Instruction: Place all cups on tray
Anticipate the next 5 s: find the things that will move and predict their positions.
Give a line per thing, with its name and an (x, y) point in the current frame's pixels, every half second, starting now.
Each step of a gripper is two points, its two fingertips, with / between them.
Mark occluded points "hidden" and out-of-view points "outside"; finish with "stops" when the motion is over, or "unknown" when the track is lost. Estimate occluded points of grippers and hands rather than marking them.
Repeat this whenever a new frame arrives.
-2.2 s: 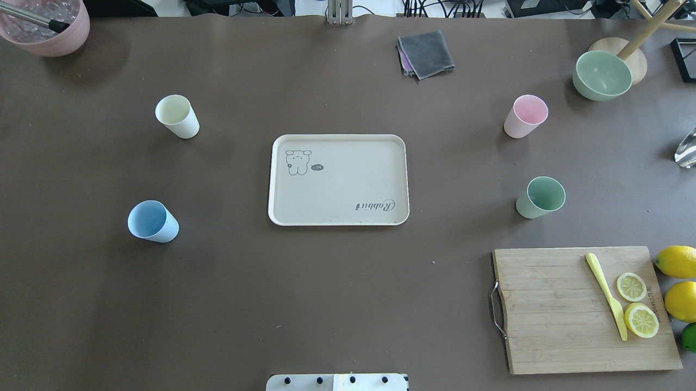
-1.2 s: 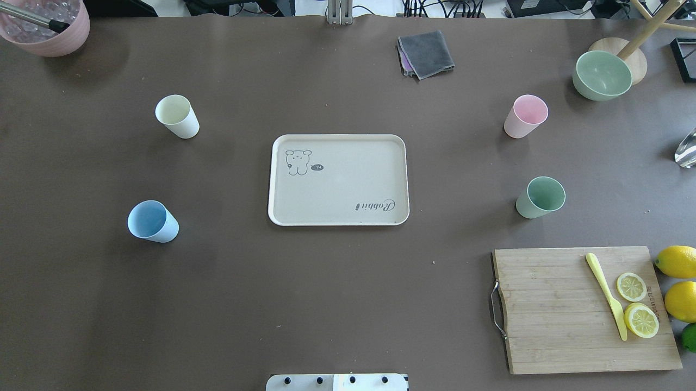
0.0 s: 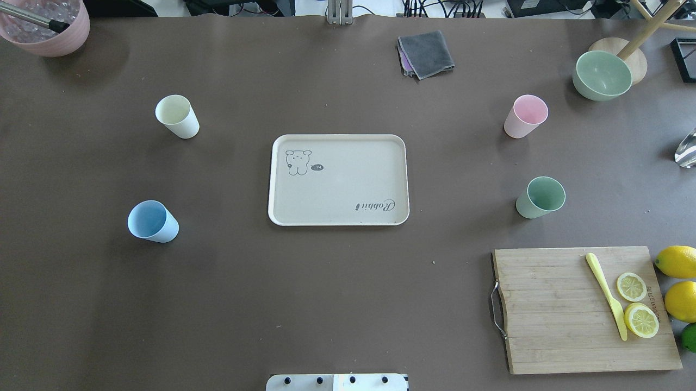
green cup: (541, 198) (541, 198) (541, 198) (541, 198) (541, 198) (541, 198) (527, 194) (510, 190) (461, 191) (408, 192) (378, 193)
robot's left gripper: outside outside outside outside outside outside outside outside outside/(44, 157) (47, 169)/(90, 162) (94, 198)/(137, 192)
robot's right gripper: outside (689, 175)/outside (585, 182)/(623, 181) (558, 195)/(592, 194) (556, 194)/(587, 194) (557, 194)/(579, 194) (564, 198)/(565, 198) (534, 191)/(535, 191) (448, 188)/(449, 188) (395, 190)/(396, 190) (387, 184)/(401, 187)

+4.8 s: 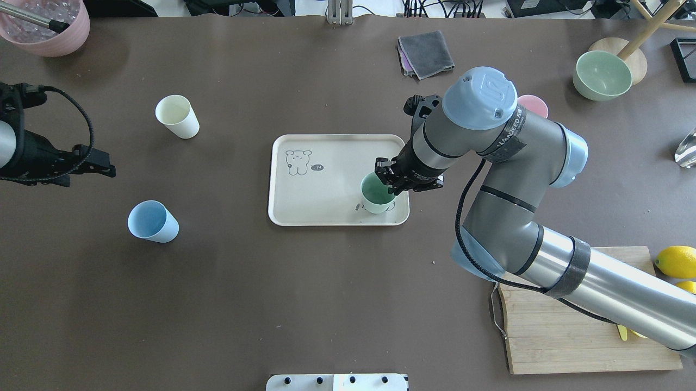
blue cup: (153, 222) (153, 222) (153, 222) (177, 208) (222, 183) (270, 164) (291, 173) stops
pink cup: (525, 116) (525, 116) (525, 116) (525, 116) (525, 116) (525, 116) (525, 116) (525, 116) (525, 116) (523, 120) (488, 105)
robot's left gripper: (77, 184)/(119, 177) (103, 217)/(145, 213) (108, 231)/(146, 229) (143, 226)/(147, 225) (191, 194)/(192, 194) (253, 168)/(254, 167) (273, 175)/(275, 175) (269, 179)/(288, 175) (256, 177)/(298, 167) (221, 149)/(265, 140) (133, 97)/(176, 99)
robot's right gripper: (390, 189)/(395, 190) (391, 167)/(422, 174) (417, 151)/(460, 161) (435, 144)/(478, 154) (481, 124)/(524, 130) (539, 99)/(581, 100) (548, 101)/(588, 102) (536, 109)/(574, 110) (535, 119)/(571, 120) (540, 123)/(549, 123) (501, 105)/(502, 105)

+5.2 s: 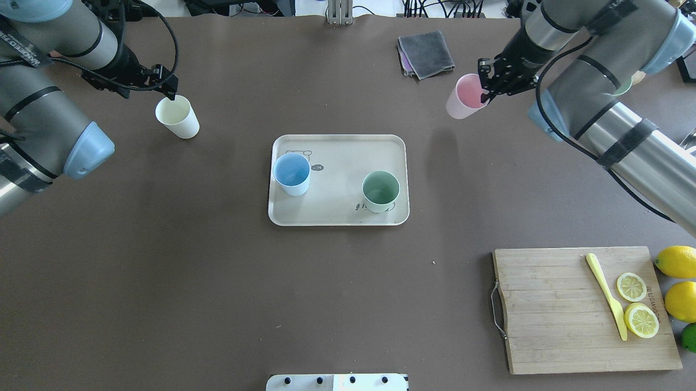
pink cup: (468, 96) (408, 113) (374, 147) (371, 156) stops
cream cup: (177, 116) (177, 116) (177, 116) (178, 116) (227, 125) (277, 134) (304, 145) stops
robot's left gripper: (130, 92)/(171, 94) (139, 97)/(177, 98) (145, 107)/(181, 108) (162, 115)/(176, 115) (193, 97)/(194, 97) (269, 124)/(270, 124) (286, 145)/(290, 145) (268, 137)/(294, 134) (192, 102)/(234, 102) (136, 98)/(182, 100) (108, 85)/(153, 94)
robot's right gripper: (461, 104)/(463, 104) (399, 138)/(400, 139) (384, 155)/(391, 157) (368, 145)/(400, 153) (383, 118)/(422, 129) (419, 115)/(458, 124) (428, 119)/(467, 127) (435, 115)/(474, 124) (484, 89)/(522, 94) (550, 62)/(590, 61) (635, 52)/(678, 53)

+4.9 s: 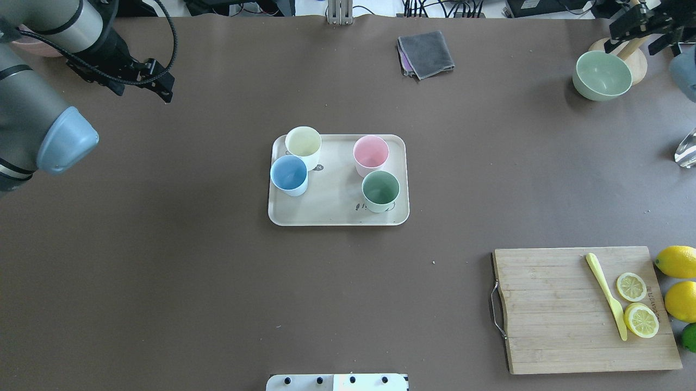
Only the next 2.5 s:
robot's left gripper: (117, 88)/(161, 96) (11, 72)/(56, 88) outside outside outside outside
robot's right gripper: (619, 50)/(662, 51) outside outside outside stops

